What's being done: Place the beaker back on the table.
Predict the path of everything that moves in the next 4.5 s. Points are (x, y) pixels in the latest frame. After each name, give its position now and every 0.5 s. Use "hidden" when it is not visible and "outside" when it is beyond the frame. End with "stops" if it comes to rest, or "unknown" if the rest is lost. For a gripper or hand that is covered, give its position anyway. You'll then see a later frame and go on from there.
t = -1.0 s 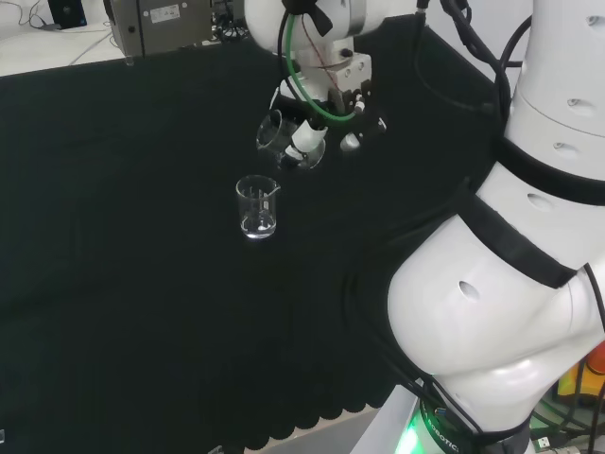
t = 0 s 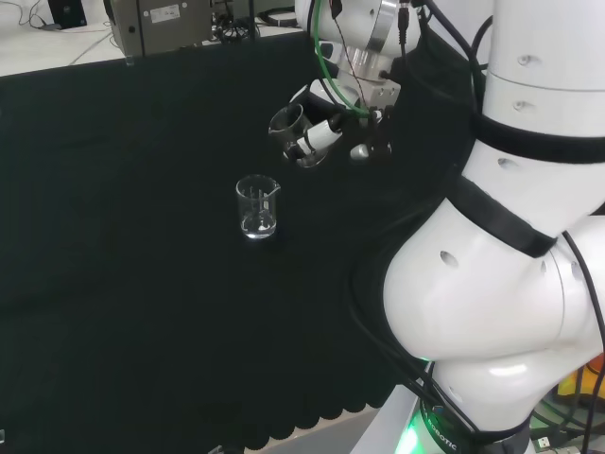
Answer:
clear glass beaker: (298, 136) (294, 143) (295, 149) (296, 153) (298, 156) (305, 157) (310, 156) (313, 155) stops
robot's hand: (283, 135) (279, 141) (281, 144) (283, 149) (284, 154) (292, 157) (306, 155) (307, 148) (312, 131) (320, 99)

